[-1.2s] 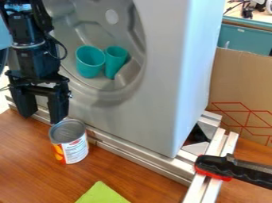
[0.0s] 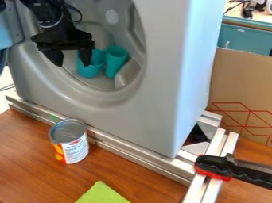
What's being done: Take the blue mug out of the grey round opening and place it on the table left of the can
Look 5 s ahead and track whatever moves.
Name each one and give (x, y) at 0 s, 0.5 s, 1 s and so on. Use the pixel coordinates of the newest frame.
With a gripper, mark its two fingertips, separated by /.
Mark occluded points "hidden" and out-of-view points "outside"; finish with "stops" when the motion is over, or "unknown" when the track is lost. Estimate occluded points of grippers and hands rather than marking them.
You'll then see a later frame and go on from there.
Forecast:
blue mug: (91, 61) (90, 62) (90, 63) (90, 64) (79, 53) (44, 86) (16, 117) (4, 131) (4, 135) (6, 140) (9, 143)
teal tumbler: (115, 62) (115, 62) (114, 62) (114, 62) (106, 64) (107, 64) stops
black robot gripper: (60, 66)/(87, 66) (65, 67)/(91, 61) (70, 69)/(86, 62) (75, 70)/(82, 65) (61, 61)/(69, 56) (23, 89)/(33, 85) (0, 116)/(5, 113) (0, 130)/(0, 128) (0, 137)/(0, 134) (0, 144)/(1, 141) (0, 137)/(4, 136)

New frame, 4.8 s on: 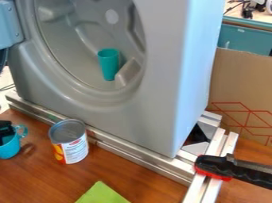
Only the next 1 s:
black robot gripper: (0, 148)/(1, 145) (0, 121)/(10, 121) (0, 94)/(19, 98)

